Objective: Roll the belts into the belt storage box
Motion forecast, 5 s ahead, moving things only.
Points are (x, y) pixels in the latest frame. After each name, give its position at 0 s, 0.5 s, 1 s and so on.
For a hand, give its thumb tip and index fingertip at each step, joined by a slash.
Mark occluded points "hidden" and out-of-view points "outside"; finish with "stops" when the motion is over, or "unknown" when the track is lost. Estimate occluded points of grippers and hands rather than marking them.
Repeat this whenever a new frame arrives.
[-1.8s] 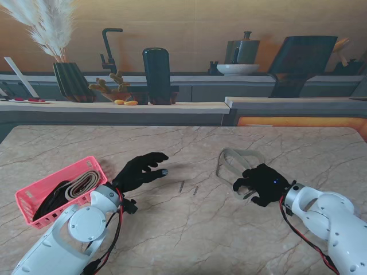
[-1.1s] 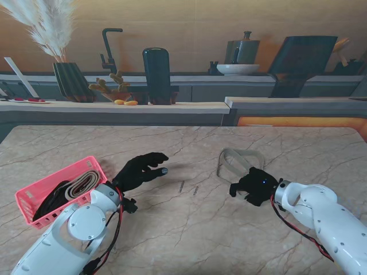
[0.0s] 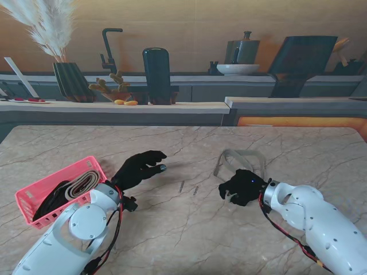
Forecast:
grey woven belt: (237, 171) (236, 171) (233, 166) (227, 163) (221, 163) (215, 166) (214, 167) (213, 168) (212, 168) stops
left hand: (165, 167)/(166, 156) (165, 166)/(166, 156) (167, 168)/(169, 158) (173, 169)/(174, 155) (179, 167)/(179, 148) (188, 158)/(187, 133) (191, 156)/(189, 134) (192, 155)/(190, 139) (194, 157)/(190, 143) (196, 160)/(191, 146) (196, 162)/(192, 150)
right hand: (231, 200)/(223, 198) (227, 200)/(221, 198) (214, 190)/(209, 184) (196, 174)/(191, 167) (183, 161)/(179, 153) (177, 151)/(173, 142) (178, 146)/(176, 137) (181, 142)/(179, 134) (182, 141)/(180, 133) (181, 142)/(179, 134) (177, 146)/(176, 138)

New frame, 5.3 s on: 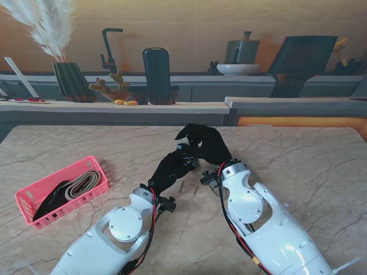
grey woven belt: (210, 170) (208, 173) (207, 175) (206, 176) (206, 177) (206, 176) (206, 176) (206, 175) (198, 171) (192, 173) (191, 176)
left hand: (197, 163)/(192, 150) (196, 165)/(192, 152) (195, 166)/(192, 155) (196, 168)/(193, 158) (198, 171)/(194, 160) (199, 173)/(194, 161) (201, 174)/(193, 161) (201, 174)/(194, 162) (202, 170)/(201, 162) (200, 167)/(201, 161) (198, 166)/(200, 161)
right hand: (178, 147)/(176, 139) (182, 155)/(178, 142) (189, 166)/(183, 143) (195, 173)/(186, 147) (193, 170)/(186, 151) (190, 167)/(185, 150) (186, 164)/(184, 150) (181, 158)/(181, 147) (181, 146)/(181, 133) (186, 145)/(186, 133) (188, 149)/(189, 139)

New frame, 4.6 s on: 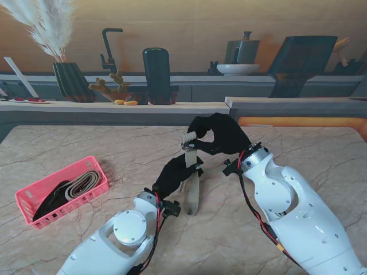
left hand: (199, 166)/(201, 161) (198, 166)/(200, 161) (196, 168)/(197, 161) (190, 167)/(190, 158) (188, 166)/(185, 154) (192, 169)/(185, 151) (195, 172)/(188, 153) (198, 175)/(192, 157) (200, 178)/(193, 158) (201, 177)/(192, 157) (201, 176)/(200, 159)
right hand: (188, 145)/(188, 133) (188, 150)/(189, 140) (191, 158)/(190, 148) (194, 165)/(189, 156) (195, 170)/(188, 160) (198, 174)/(191, 160) (198, 173)/(192, 158) (198, 170)/(192, 157) (196, 167)/(193, 154) (193, 162)/(192, 150) (191, 153)/(190, 141)

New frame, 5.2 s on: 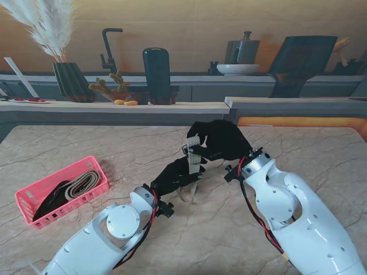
grey woven belt: (194, 164) (193, 153) (194, 156) (192, 164) (190, 170) (188, 171) (186, 171) (188, 171) (192, 172) stops
left hand: (201, 176)/(204, 160) (201, 164)/(202, 156) (200, 165)/(204, 160) (199, 166)/(201, 161) (191, 168)/(188, 157) (187, 169)/(184, 158) (191, 172)/(184, 155) (194, 173)/(188, 152) (195, 173)/(193, 152) (195, 174)/(192, 152) (195, 173)/(190, 152)
right hand: (190, 150)/(188, 137) (190, 139)/(188, 127) (190, 138)/(188, 126) (188, 150)/(186, 139) (192, 163)/(185, 153) (192, 172)/(183, 163) (193, 178)/(183, 165) (194, 177)/(185, 155) (195, 173)/(188, 145) (193, 168)/(188, 151) (193, 166)/(188, 151)

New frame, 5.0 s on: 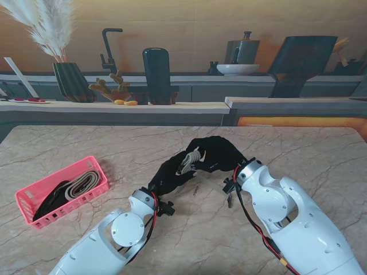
grey woven belt: (194, 171) (196, 166) (194, 159) (194, 152) (194, 151) (194, 157) (192, 163) (190, 167) (188, 166) (186, 163) (185, 163)
left hand: (195, 173)/(190, 152) (197, 170)/(191, 148) (194, 165)/(188, 148) (193, 160)/(190, 148) (195, 161)/(196, 152) (197, 164)/(196, 153) (196, 165)/(193, 154) (192, 164)/(187, 153) (190, 163)/(182, 150) (192, 163)/(179, 146) (194, 165)/(177, 145)
right hand: (193, 166)/(188, 151) (197, 158)/(190, 145) (197, 151)/(189, 139) (201, 142)/(192, 129) (204, 134)/(195, 120) (201, 136)/(193, 124) (195, 146)/(187, 135) (193, 156)/(186, 145) (194, 164)/(185, 155) (197, 168)/(184, 160) (196, 171)/(184, 162)

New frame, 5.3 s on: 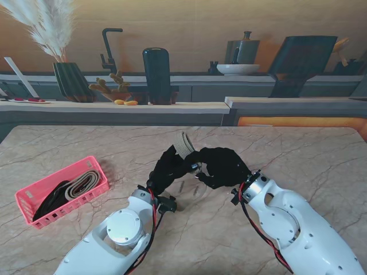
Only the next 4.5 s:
grey woven belt: (185, 162) (185, 168) (184, 171) (186, 172) (186, 169) (184, 164) (185, 159) (189, 164) (190, 173) (188, 177)
left hand: (196, 166)/(179, 146) (197, 169)/(183, 146) (197, 173)/(188, 148) (198, 174)/(190, 148) (195, 168)/(190, 146) (194, 167)/(187, 145) (194, 165)/(190, 149) (197, 168)/(196, 156) (199, 171)/(198, 160) (198, 171)/(197, 159)
right hand: (196, 176)/(185, 163) (196, 176)/(189, 149) (194, 171)/(187, 141) (191, 165)/(185, 145) (193, 159)/(187, 144) (192, 152)/(185, 139) (196, 141)/(188, 128) (198, 136)/(190, 124) (196, 141)/(188, 130) (193, 148)/(185, 138)

